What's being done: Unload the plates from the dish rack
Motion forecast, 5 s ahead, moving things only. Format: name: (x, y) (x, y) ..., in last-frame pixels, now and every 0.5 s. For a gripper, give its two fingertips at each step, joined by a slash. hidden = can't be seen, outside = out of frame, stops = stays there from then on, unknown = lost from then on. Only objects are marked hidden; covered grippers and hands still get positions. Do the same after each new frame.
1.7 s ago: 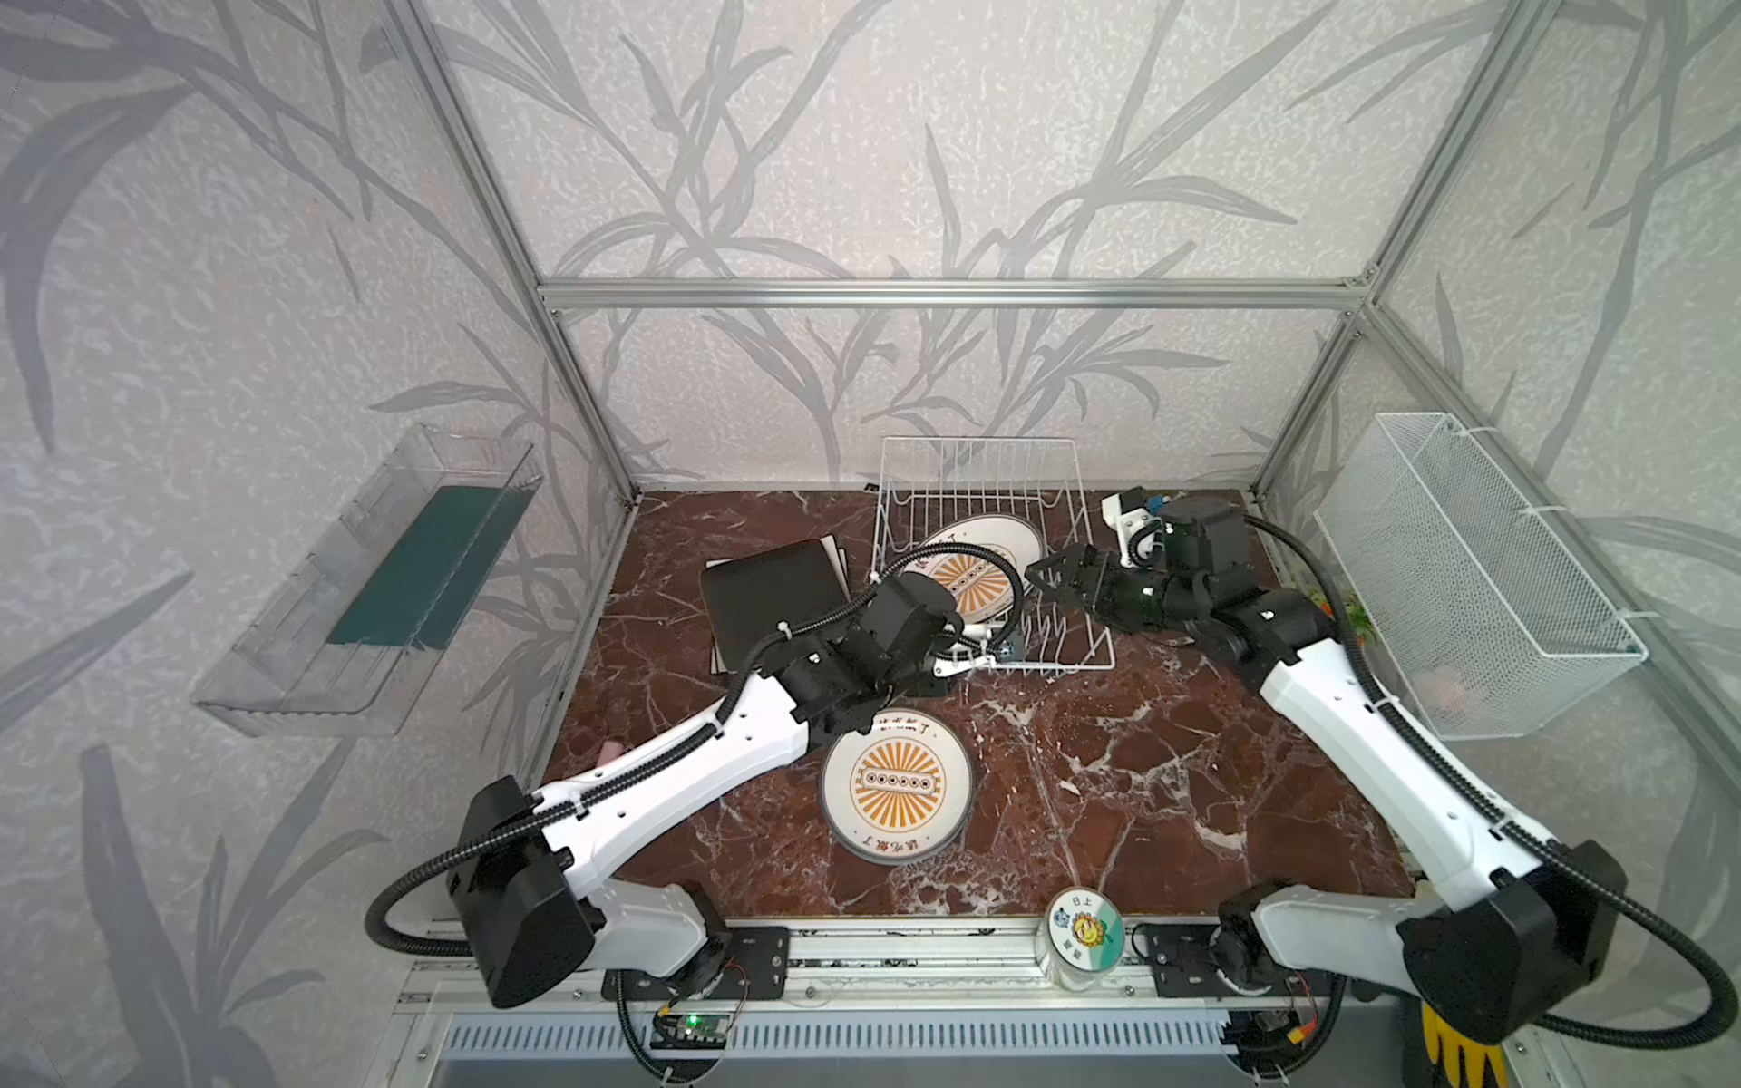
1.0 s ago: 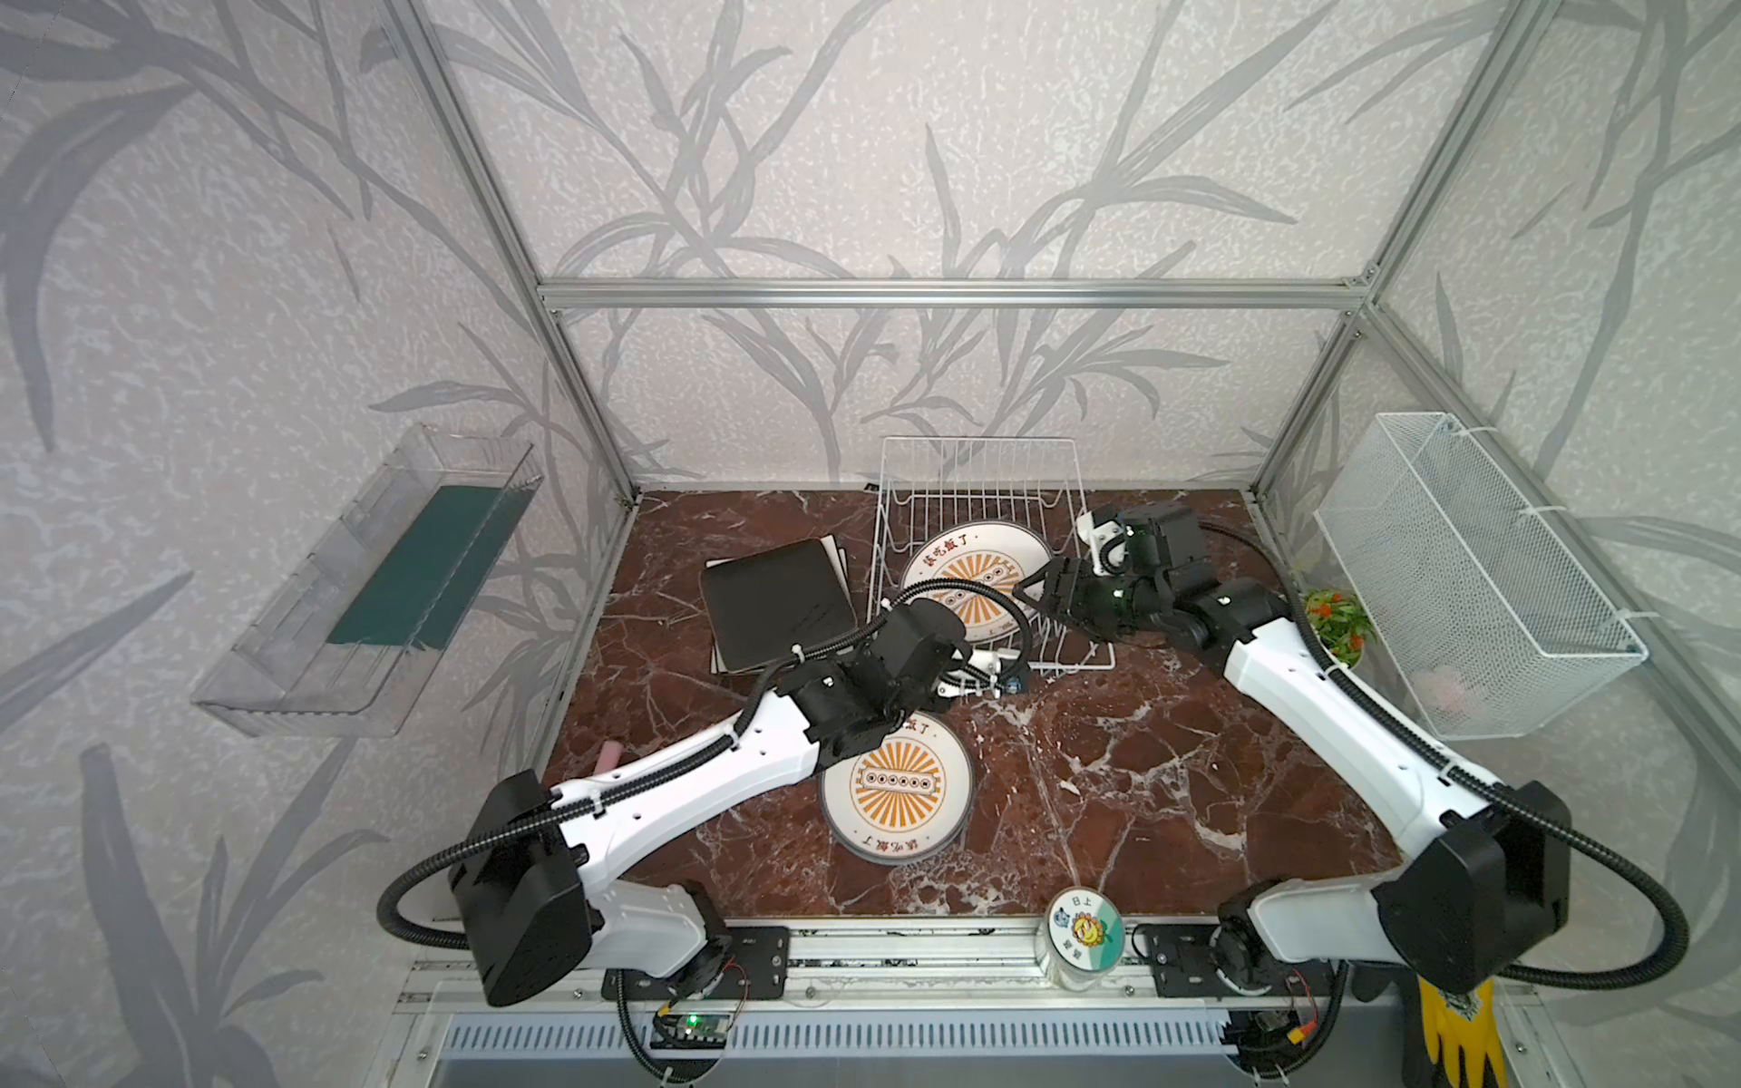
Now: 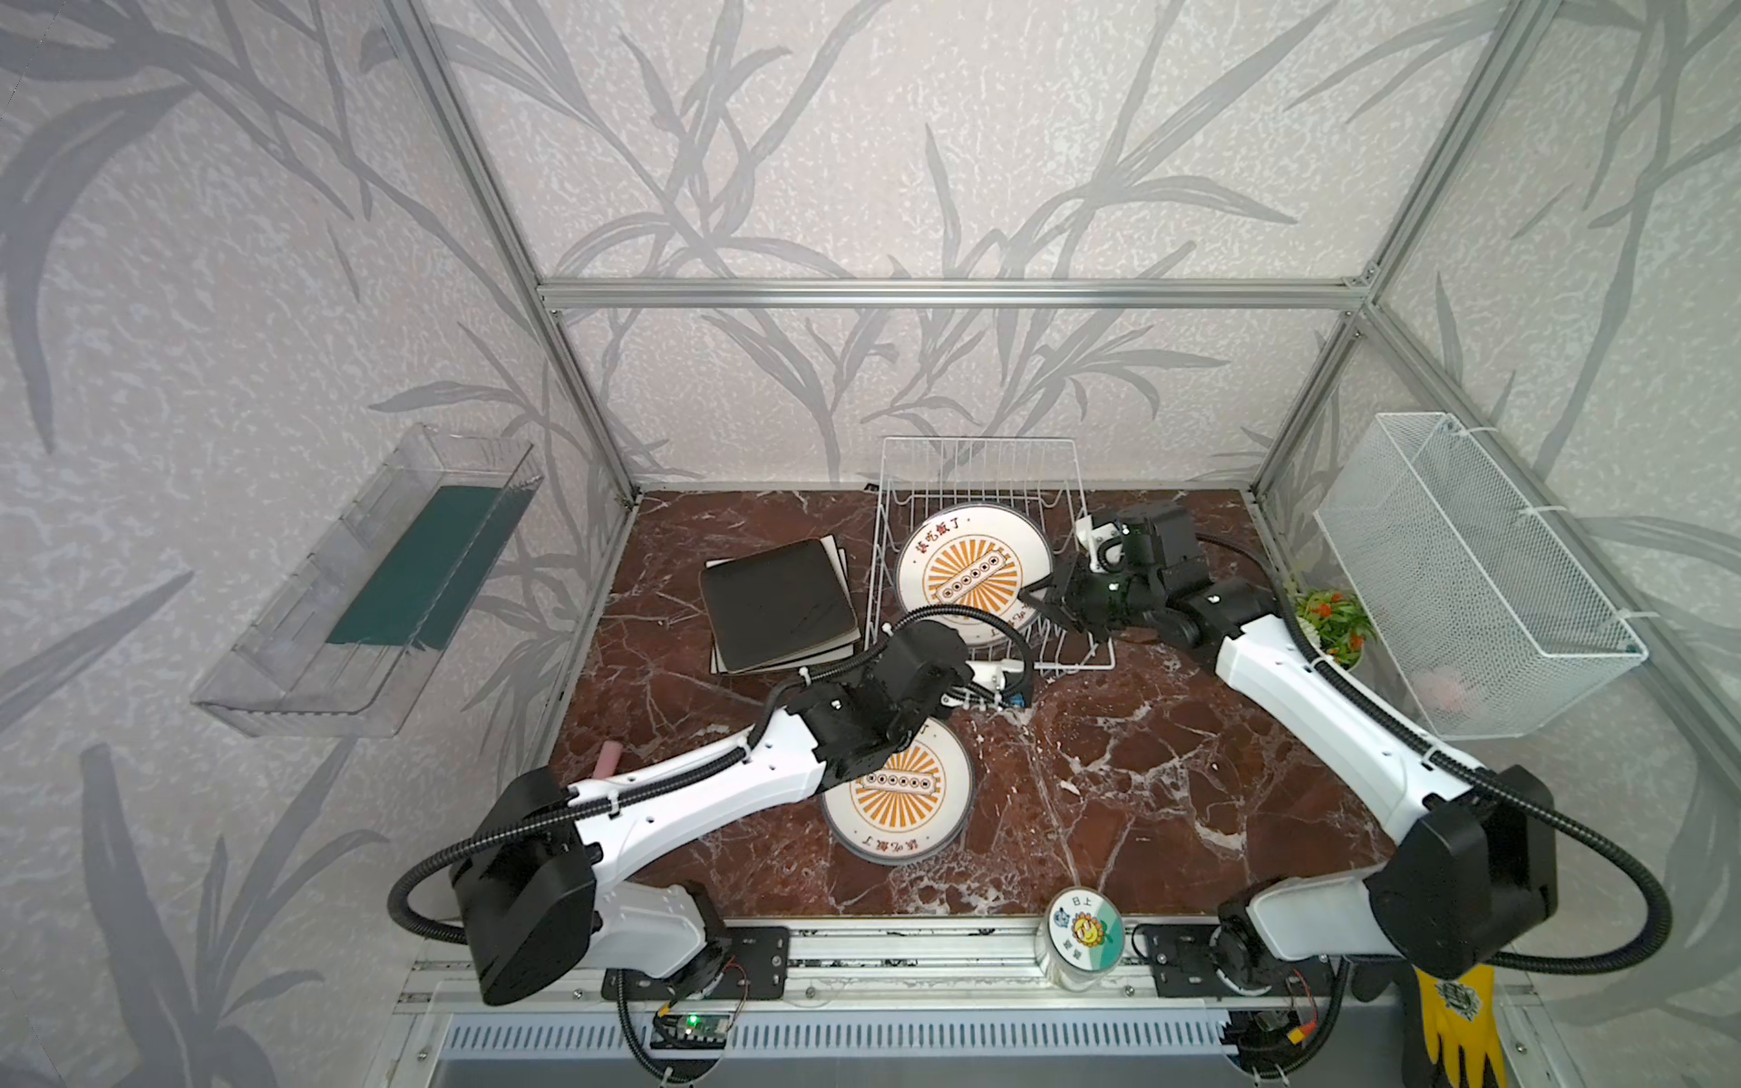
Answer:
white plate with orange sunburst pattern: (974, 571) (984, 571) (995, 571) (996, 574) (984, 581) (975, 586) (974, 589) (955, 608) (914, 657) (899, 719) (891, 759)
robot's left gripper: (950, 630)/(949, 638) (938, 591)/(948, 661) (834, 558)/(896, 610) (885, 568)/(926, 578) (919, 581)/(951, 589) (930, 593)/(947, 597) (934, 595)/(936, 595) (915, 600)/(917, 600) (868, 679)/(871, 679) (850, 772)/(853, 771) (857, 771)/(860, 770)
robot's right gripper: (1018, 595)/(1022, 598) (1036, 595)/(1039, 598) (1056, 585)/(1059, 587) (1048, 592)/(1050, 593) (1034, 597)/(1036, 597) (1025, 601)/(1027, 602) (1022, 601)/(1024, 602) (1019, 602)/(1050, 602) (1039, 619)/(1082, 595) (1049, 639)/(1094, 610) (1050, 638)/(1097, 611)

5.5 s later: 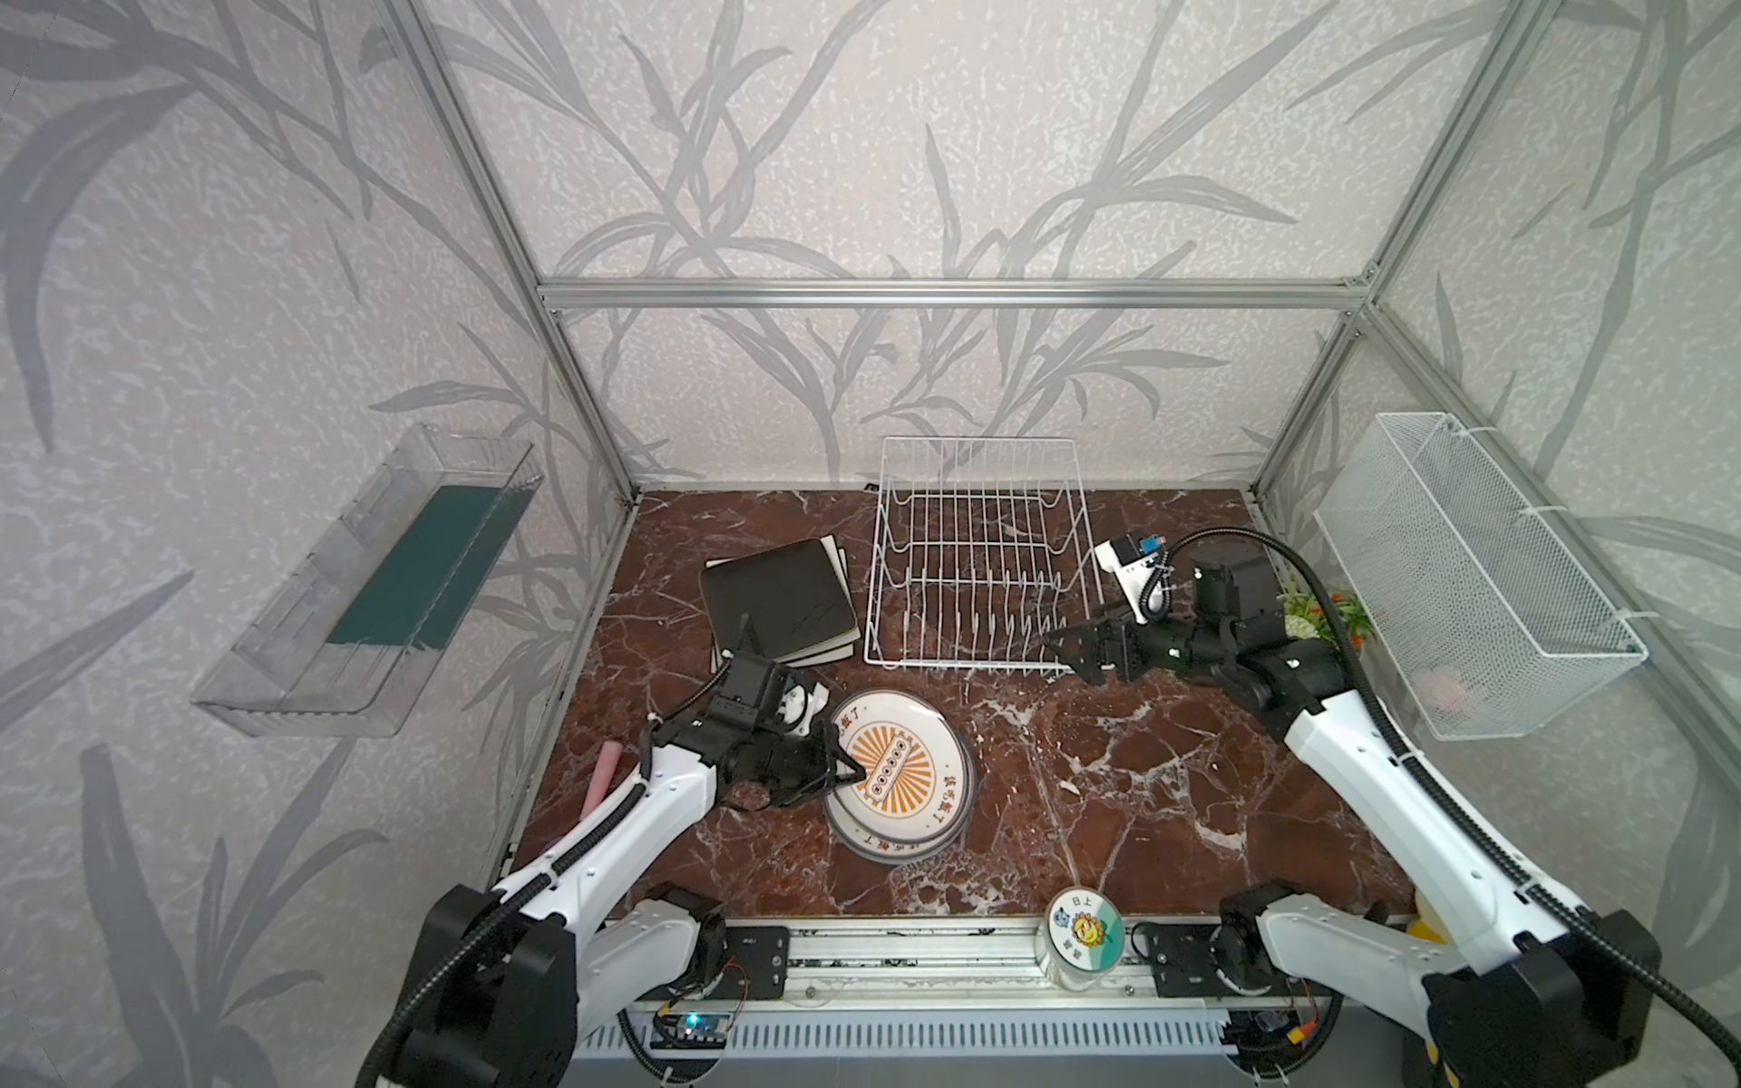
robot's left gripper: (860, 779)/(863, 777) (852, 792)/(874, 778) (824, 794)/(878, 759) (801, 788)/(862, 755) (798, 778)/(860, 747) (815, 776)/(874, 747) (827, 779)/(887, 752) (833, 778)/(896, 756) (810, 733)/(880, 718) (695, 652)/(775, 647) (650, 667)/(724, 647)
robot's right gripper: (1045, 639)/(1091, 615) (1044, 638)/(1091, 616) (1039, 638)/(1086, 619) (1041, 637)/(1089, 618) (1047, 632)/(1097, 613) (1048, 631)/(1099, 612) (1048, 632)/(1099, 612) (1047, 633)/(1098, 613) (1055, 635)/(1110, 617) (1139, 638)/(1211, 642) (1152, 654)/(1225, 661)

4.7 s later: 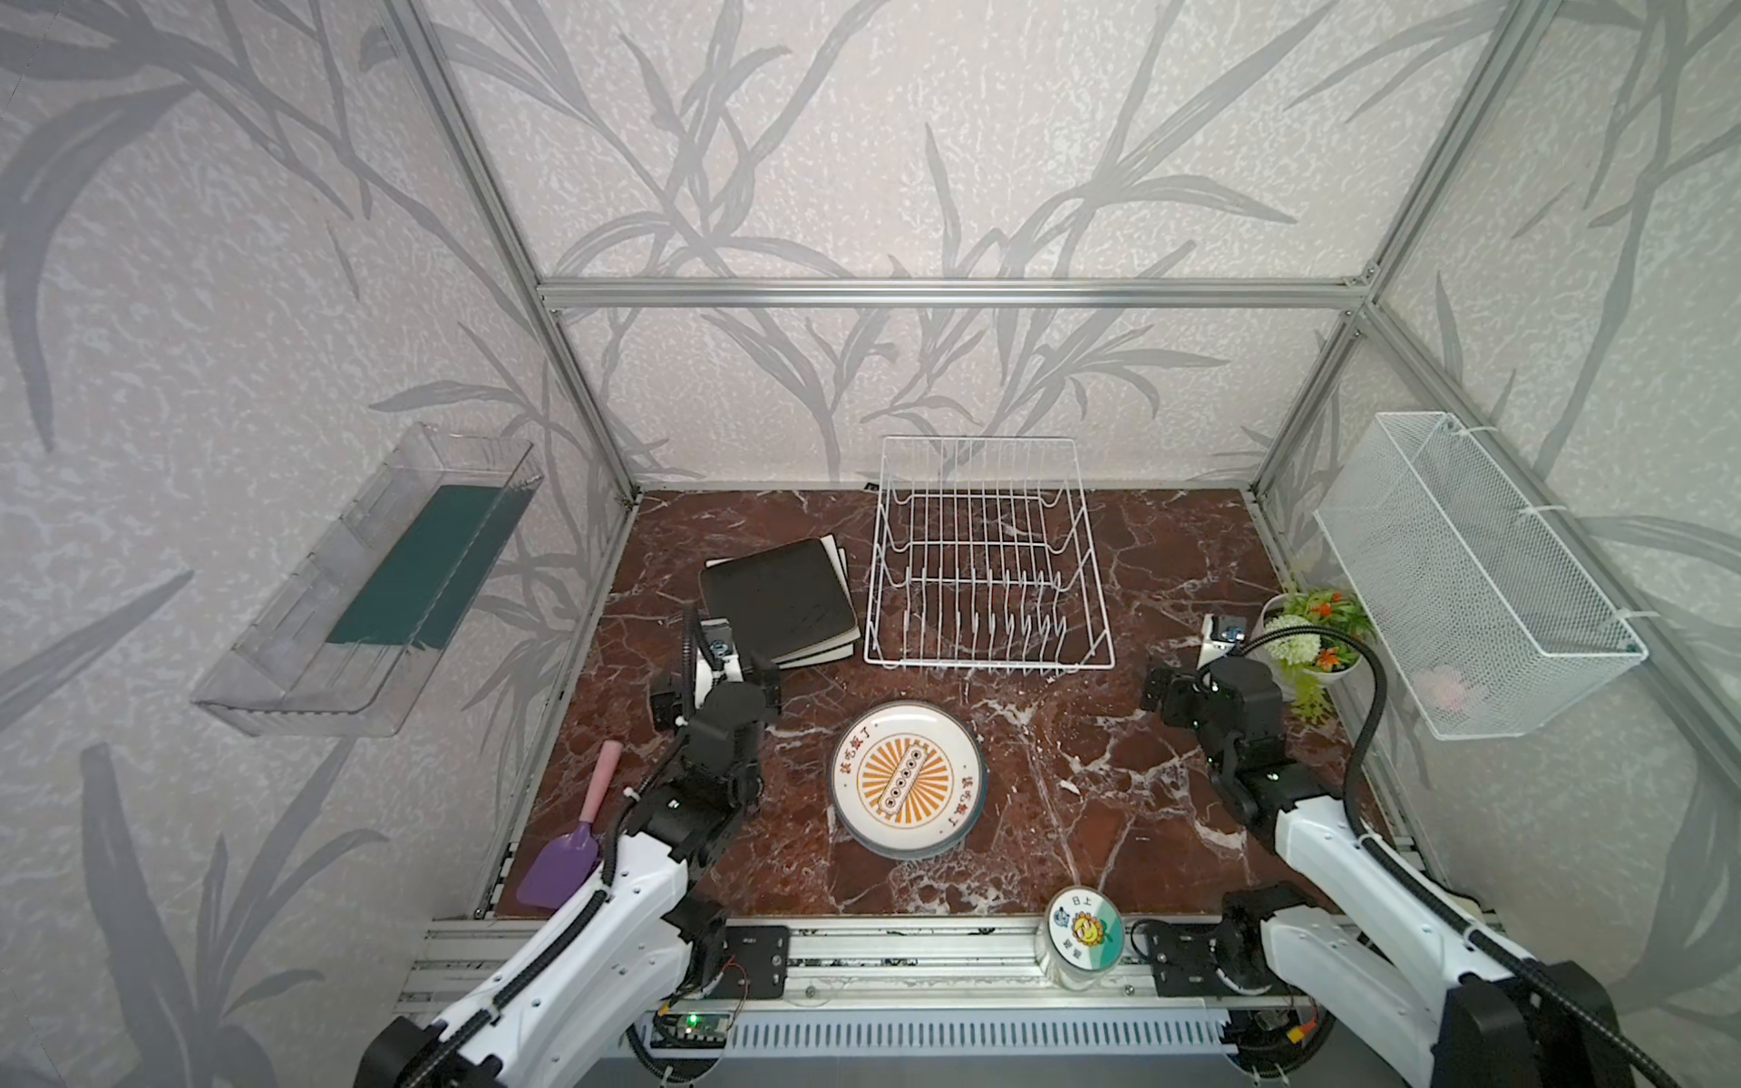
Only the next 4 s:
robot's left gripper: (671, 666)/(748, 655) (654, 669)/(723, 648) (663, 644)/(731, 626) (661, 647)/(728, 630) (666, 642)/(733, 626) (666, 642)/(733, 626) (667, 643)/(733, 628) (698, 636)/(704, 635) (668, 643)/(734, 628)
robot's right gripper: (1152, 660)/(1225, 670) (1140, 652)/(1211, 655) (1123, 637)/(1191, 634) (1123, 636)/(1191, 633) (1123, 636)/(1191, 633) (1123, 636)/(1191, 633) (1123, 636)/(1191, 633) (1143, 635)/(1170, 634) (1123, 636)/(1190, 633)

